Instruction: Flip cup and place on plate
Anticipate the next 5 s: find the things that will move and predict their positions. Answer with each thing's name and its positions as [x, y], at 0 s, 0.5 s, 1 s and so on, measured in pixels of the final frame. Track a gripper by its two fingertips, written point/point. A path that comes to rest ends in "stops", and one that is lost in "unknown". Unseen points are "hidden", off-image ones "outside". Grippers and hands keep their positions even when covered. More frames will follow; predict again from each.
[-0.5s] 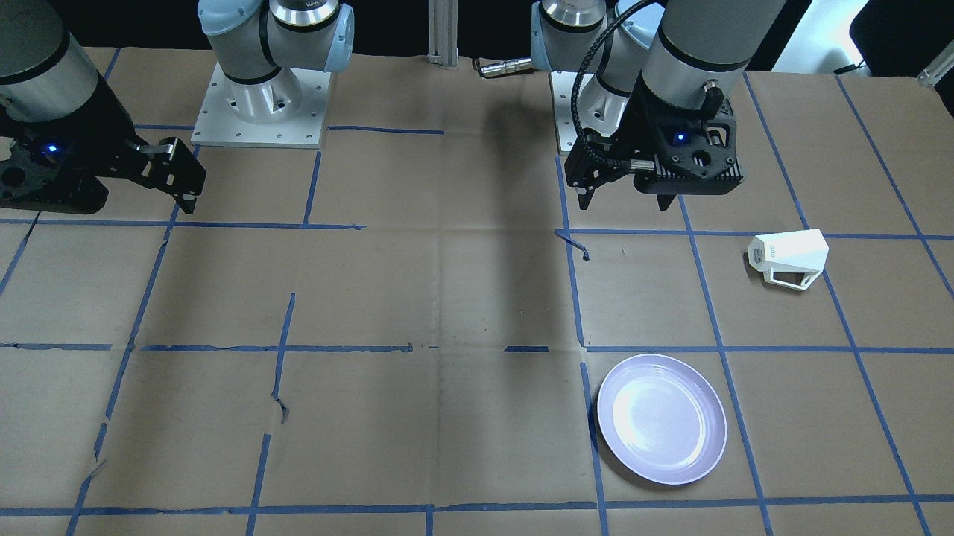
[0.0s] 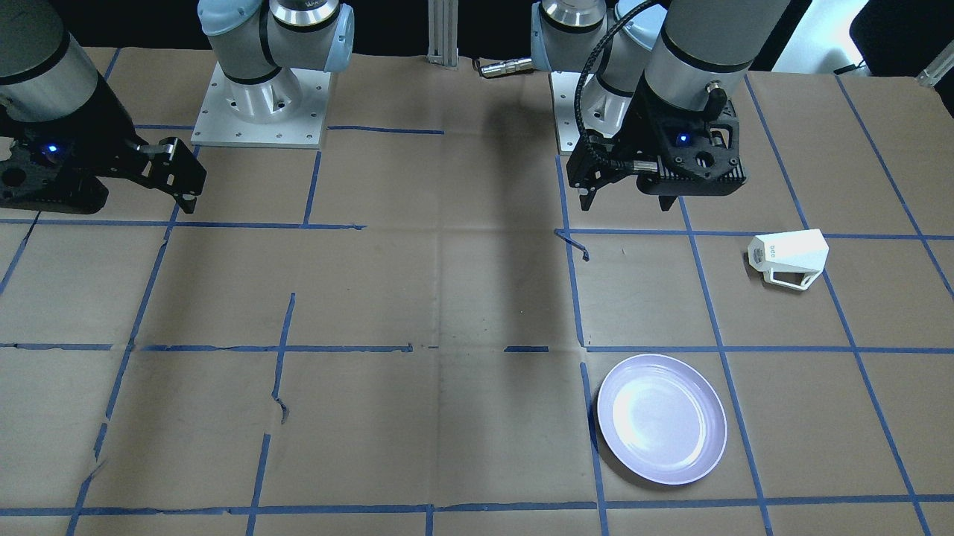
white faceted cup: [789, 256] [789, 256] [789, 256] [789, 256] [789, 256] [789, 256] [789, 256] [789, 256] [789, 256] [789, 256] [817, 232]
robot's left gripper: [659, 205]/[587, 205] [714, 205]/[643, 205] [865, 192]/[797, 190] outside/[916, 157] outside/[921, 156] [908, 209]/[887, 185] [855, 230]/[855, 202] [828, 248]/[837, 220] [810, 255]/[828, 228] [803, 250]/[816, 232] [811, 238]/[812, 236]

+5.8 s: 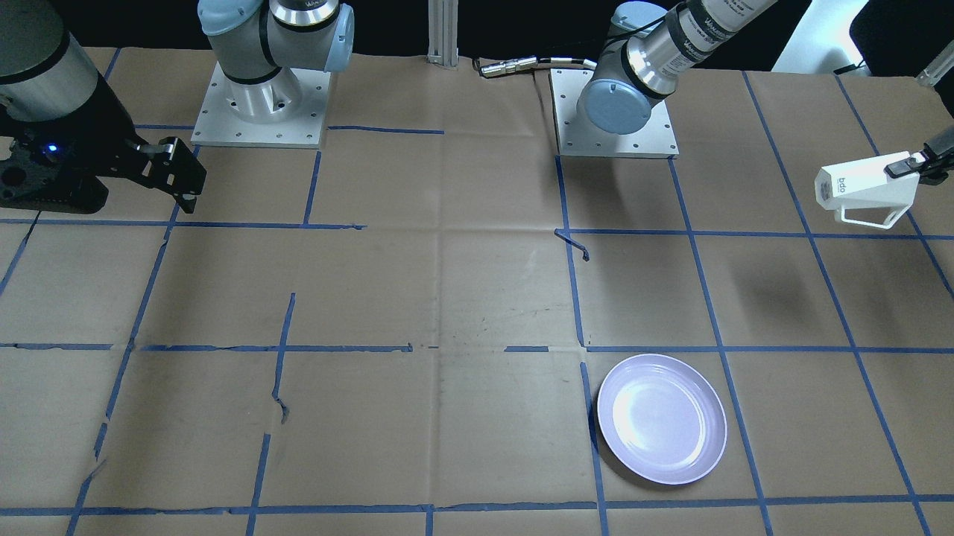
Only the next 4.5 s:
white faceted cup: [868, 188] [873, 207] [835, 281] [789, 327] [743, 369] [698, 412] [676, 417] [666, 411] stops
robot's left gripper: [885, 177]/[887, 175] [884, 195]/[884, 193] [833, 268]/[831, 267] [728, 316]/[724, 315] [692, 375]/[688, 375] [658, 403]/[654, 402] [656, 406]/[645, 404] [703, 382]/[650, 371] [732, 275]/[660, 267] [697, 205]/[626, 208]

